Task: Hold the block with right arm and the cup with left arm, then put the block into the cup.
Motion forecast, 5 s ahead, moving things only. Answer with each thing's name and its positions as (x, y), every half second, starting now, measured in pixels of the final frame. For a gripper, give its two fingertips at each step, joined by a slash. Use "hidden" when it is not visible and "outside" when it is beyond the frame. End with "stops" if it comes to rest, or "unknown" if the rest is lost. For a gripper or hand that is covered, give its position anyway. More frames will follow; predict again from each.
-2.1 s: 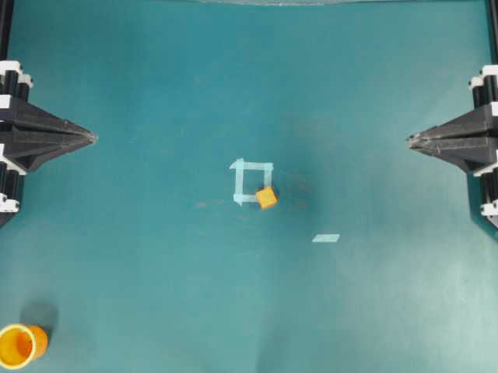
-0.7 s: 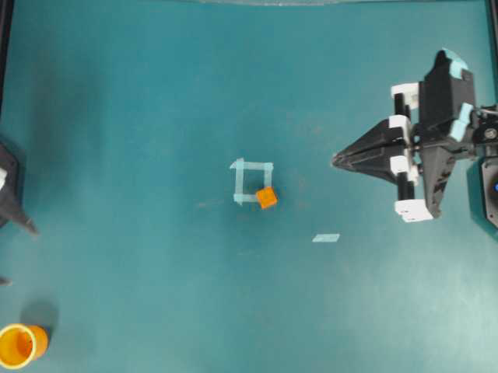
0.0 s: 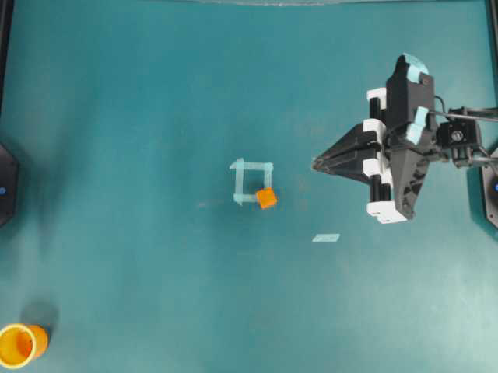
orange plastic cup: (23, 346) (21, 340) (20, 331) (20, 332) (22, 329) (33, 315) (81, 260) (158, 202) (197, 197) (193, 196) (191, 193)
robot's left gripper: (3, 296)/outside (18, 329)/outside (40, 310)/outside (43, 309)/(1, 357) (49, 309)/(13, 357) (43, 311)/(16, 350) (93, 239)/(86, 281) (171, 182)/(175, 223) (214, 177)/(220, 218) (202, 177)/(207, 218) (197, 177)/(202, 218)
robot's right gripper: (317, 172)/(317, 156) (312, 174)/(313, 158) (305, 181)/(307, 158) (293, 197)/(298, 151) (288, 197)/(293, 151) (288, 198)/(293, 152) (276, 181)/(299, 149) (272, 189)/(303, 168) (260, 207)/(290, 184) (248, 212)/(280, 187) (256, 210)/(282, 192)

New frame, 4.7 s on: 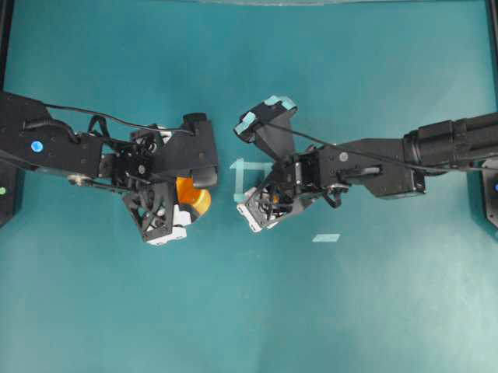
small orange block: (268, 197) hidden (262, 159) hidden hidden hidden hidden hidden hidden hidden hidden
orange plastic cup: (189, 196) (193, 191) (208, 171) (227, 173) (246, 175) (254, 174) (254, 170) (254, 166) (251, 163) (247, 161) (241, 159)
robot's left gripper: (199, 177)/(204, 218) (202, 172)/(208, 213) (216, 150)/(221, 191) (247, 146)/(251, 189) (255, 157)/(257, 200) (261, 158)/(263, 201) (264, 149)/(267, 192) (264, 150)/(267, 193) (259, 151)/(262, 194) (253, 150)/(256, 193) (250, 142)/(254, 185)
robot's right gripper: (248, 213)/(281, 190) (252, 208)/(277, 189) (253, 179)/(273, 150) (247, 180)/(261, 146) (246, 173)/(260, 138) (247, 173)/(260, 138) (247, 182)/(261, 142) (247, 182)/(261, 140) (259, 174)/(274, 133) (289, 167)/(303, 126) (294, 162)/(309, 122)

